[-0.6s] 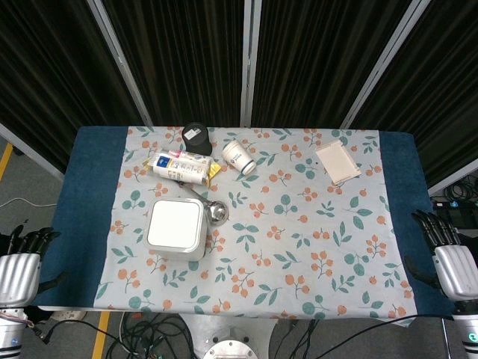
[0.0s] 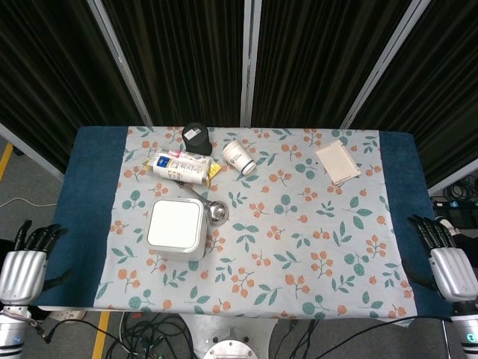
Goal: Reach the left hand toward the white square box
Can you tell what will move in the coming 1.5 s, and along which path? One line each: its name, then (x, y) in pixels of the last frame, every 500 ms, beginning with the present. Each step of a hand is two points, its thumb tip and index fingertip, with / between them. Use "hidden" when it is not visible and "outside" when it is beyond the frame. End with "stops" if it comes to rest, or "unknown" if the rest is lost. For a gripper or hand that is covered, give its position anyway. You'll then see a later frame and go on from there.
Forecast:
left robot hand: (72, 271)/(67, 230) (131, 271)/(148, 234) (148, 273)/(174, 239) (144, 267)/(170, 229)

